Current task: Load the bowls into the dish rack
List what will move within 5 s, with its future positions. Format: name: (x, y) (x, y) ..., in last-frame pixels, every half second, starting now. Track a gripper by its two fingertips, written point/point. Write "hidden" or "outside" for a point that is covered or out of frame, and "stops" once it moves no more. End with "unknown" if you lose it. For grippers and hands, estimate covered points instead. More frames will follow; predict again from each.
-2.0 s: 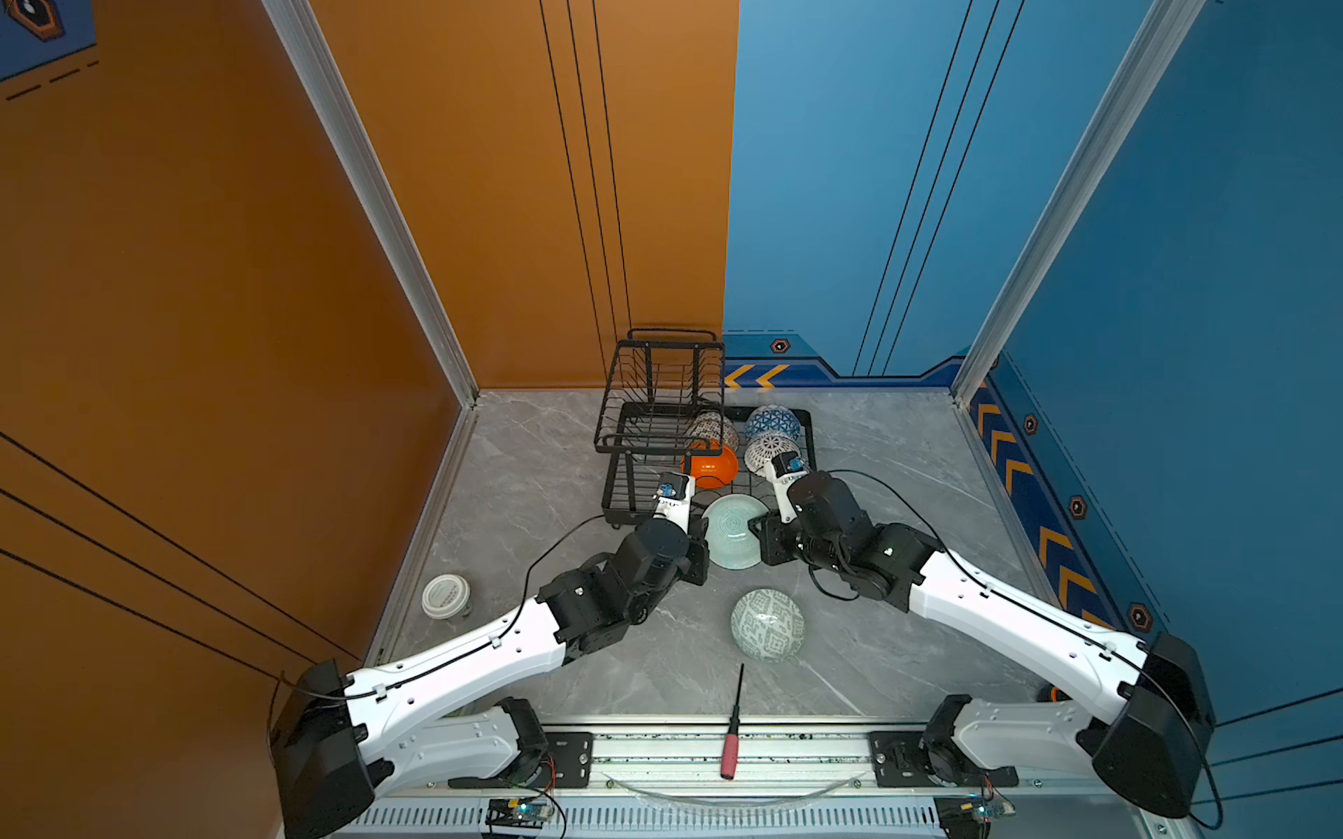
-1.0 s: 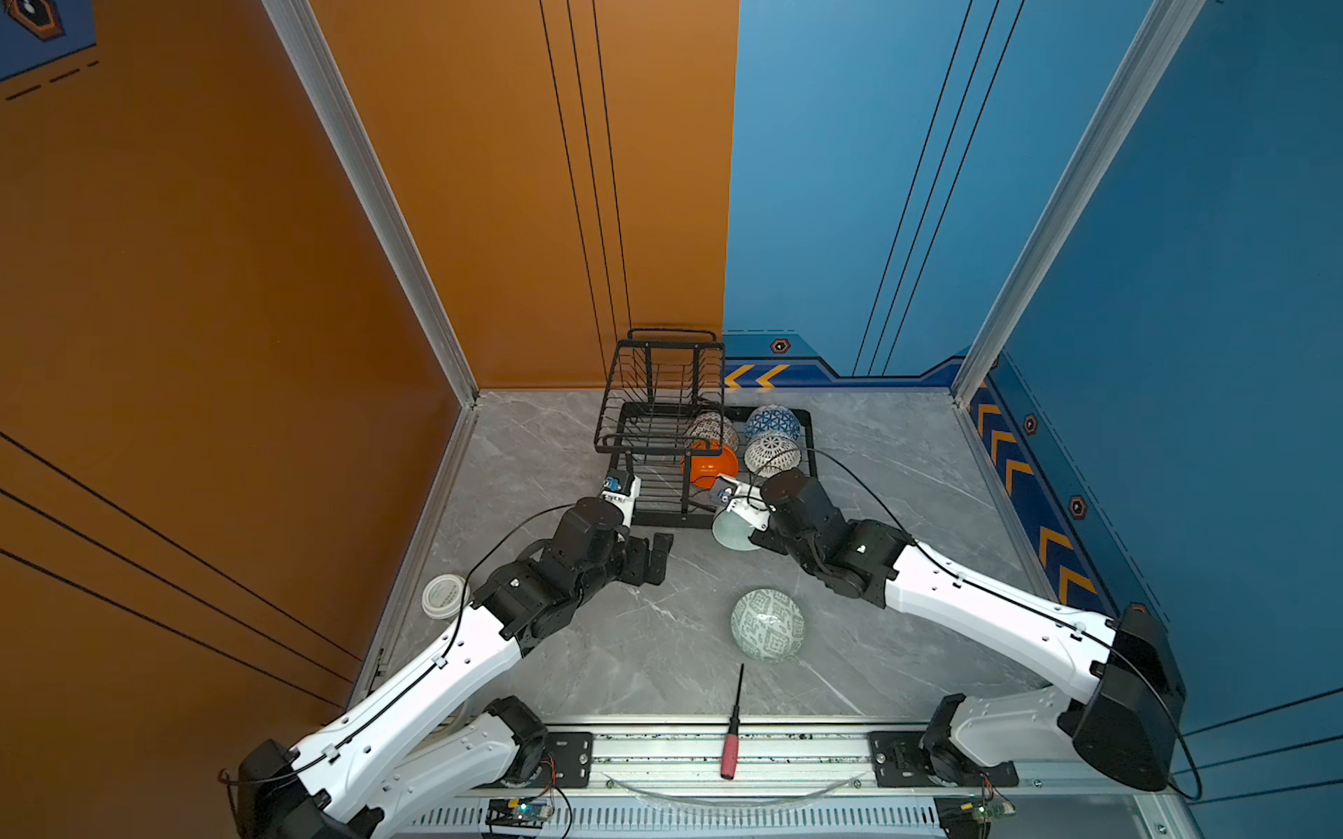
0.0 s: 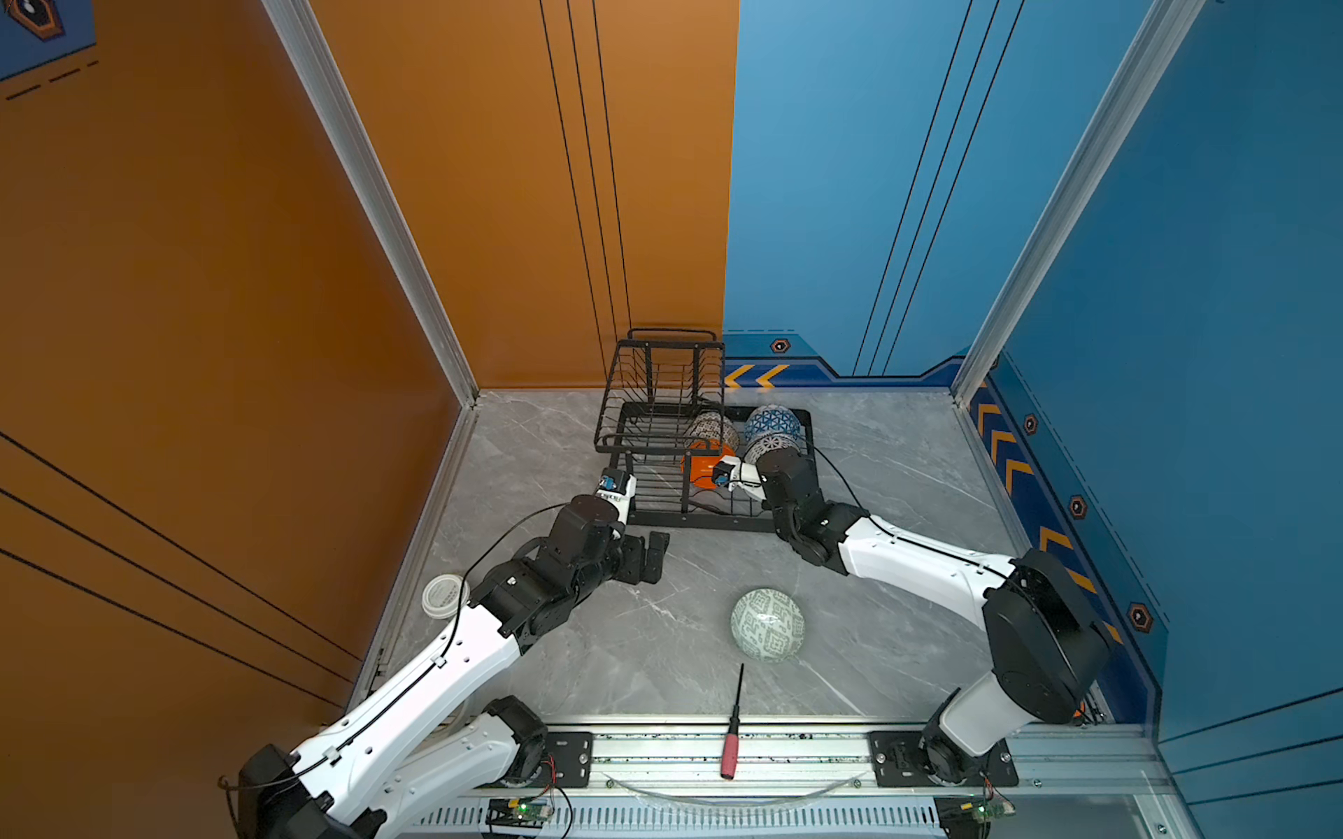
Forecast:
robot's right gripper: (780, 455)/(781, 451) (767, 456)/(767, 452) (759, 458)/(759, 454) (755, 461)/(755, 457) (752, 458)/(753, 454) (744, 461)/(745, 457) (740, 461)/(742, 457) (730, 460)/(733, 457) (721, 462)/(723, 459) (712, 466)/(715, 463) (713, 479)/(716, 476)

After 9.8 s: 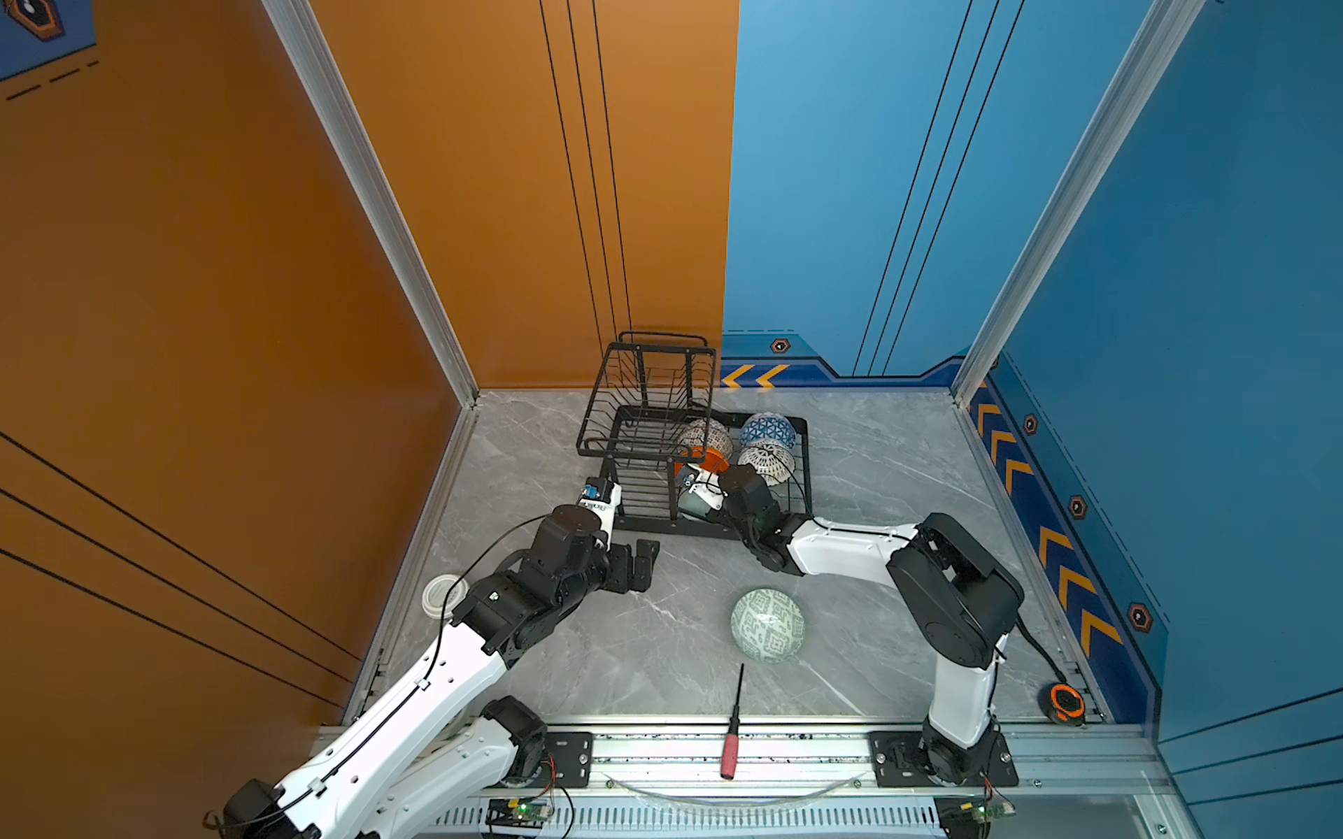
robot's left gripper: (604, 537)/(657, 547) (604, 537)/(657, 547) (604, 537)/(657, 546) (604, 537)/(657, 546) (603, 536)/(657, 546) (603, 539)/(656, 548) (603, 539)/(656, 548) (603, 538)/(656, 548) (613, 544)/(666, 560) (652, 572)/(703, 593) (699, 603)/(746, 625)
robot's right gripper: (718, 475)/(720, 472) (717, 456)/(720, 453) (717, 464)/(720, 462) (715, 468)/(718, 466) (714, 469)/(717, 465) (711, 470)/(717, 464) (710, 481)/(732, 457) (720, 491)/(755, 451) (752, 495)/(795, 458) (796, 512)/(848, 487) (794, 535)/(845, 514)

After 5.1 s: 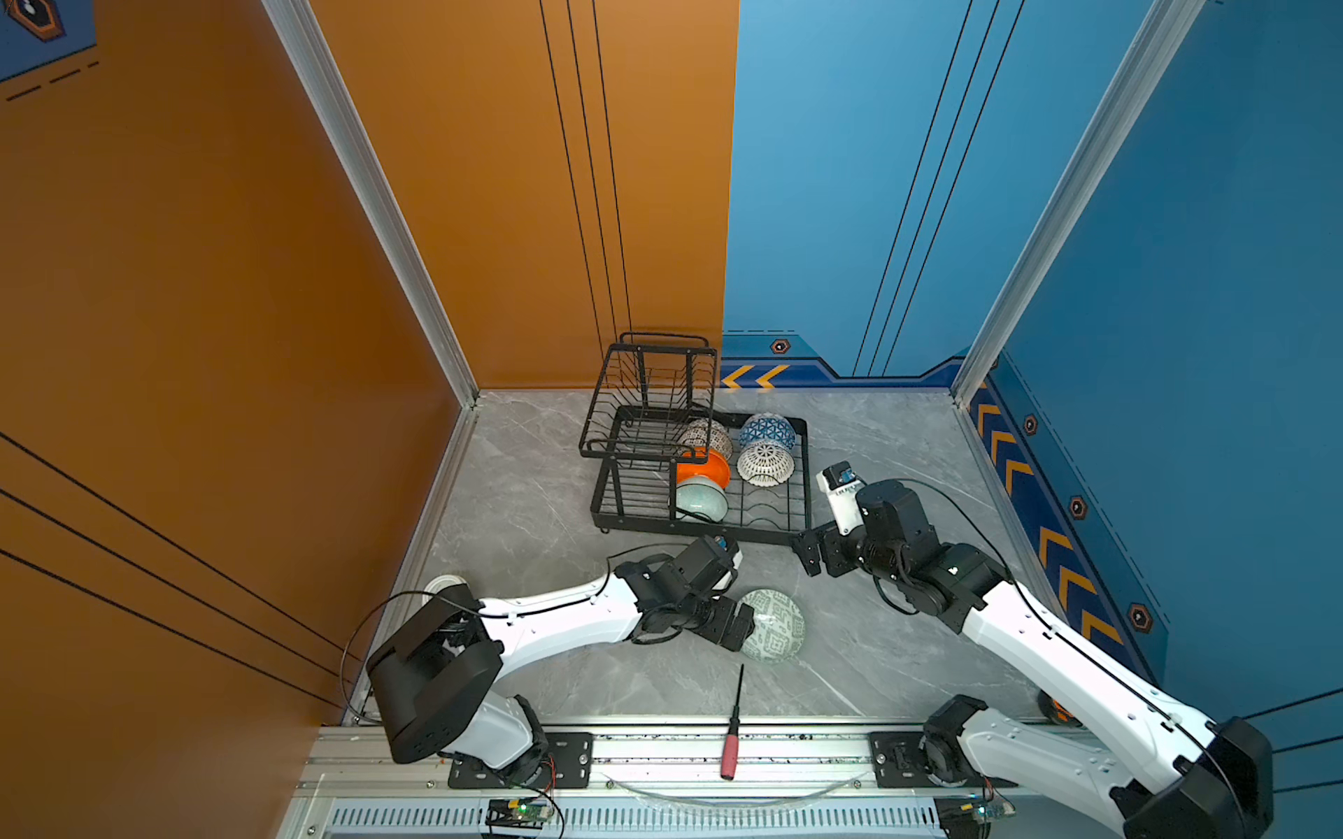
green and white patterned bowl: (768, 623) (769, 624) (774, 633) (770, 633) (760, 583) (756, 566) (753, 550) (759, 534) (765, 519) (771, 500) (770, 483)
robot's left gripper: (707, 608)/(753, 630) (738, 613)/(765, 627) (751, 621)/(755, 622) (748, 618)/(751, 620) (728, 564)/(732, 565) (725, 532)/(729, 534) (724, 529)/(728, 531) (720, 523)/(732, 528) (650, 515)/(703, 534) (634, 524)/(686, 542) (635, 525)/(686, 544)
robot's right gripper: (792, 537)/(842, 516) (794, 537)/(844, 518) (796, 537)/(847, 518) (798, 536)/(848, 517) (779, 541)/(824, 519) (768, 540)/(806, 524) (762, 536)/(779, 530) (766, 532)/(772, 530) (784, 503)/(789, 500) (801, 468)/(806, 464) (790, 461)/(794, 457)

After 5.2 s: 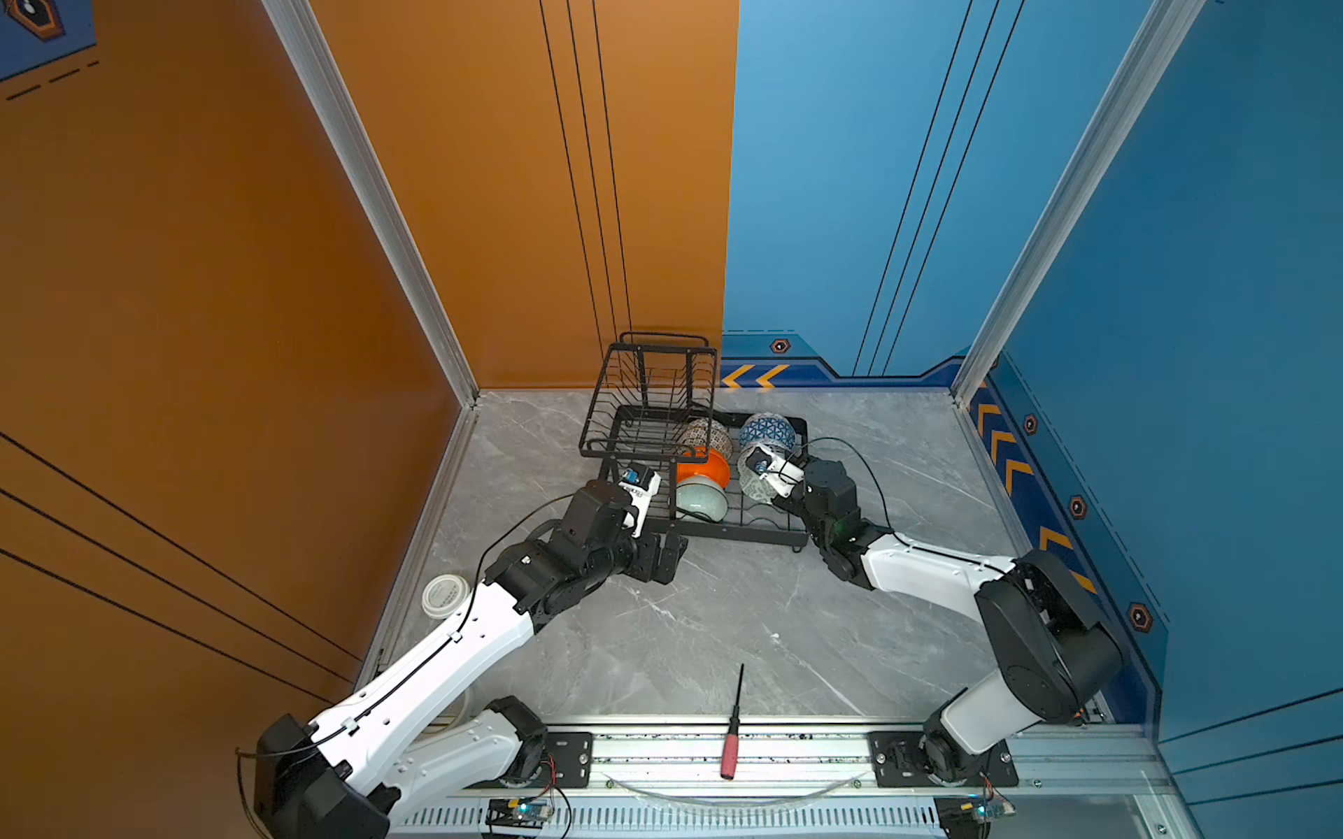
robot's left gripper: (635, 525)/(685, 544) (634, 525)/(684, 544) (631, 528)/(682, 547) (632, 529)/(682, 547) (632, 528)/(682, 547) (632, 528)/(682, 546) (629, 528)/(679, 547) (588, 515)/(643, 530) (519, 528)/(573, 520) (508, 513)/(559, 504) (518, 506)/(568, 501)
robot's right gripper: (785, 456)/(788, 452) (772, 461)/(774, 457) (770, 465)/(771, 461) (773, 470)/(774, 467) (772, 475)/(776, 467) (771, 479)/(779, 461) (769, 485)/(792, 445) (804, 475)/(852, 439) (899, 516)/(961, 522) (874, 508)/(928, 514) (875, 502)/(928, 508)

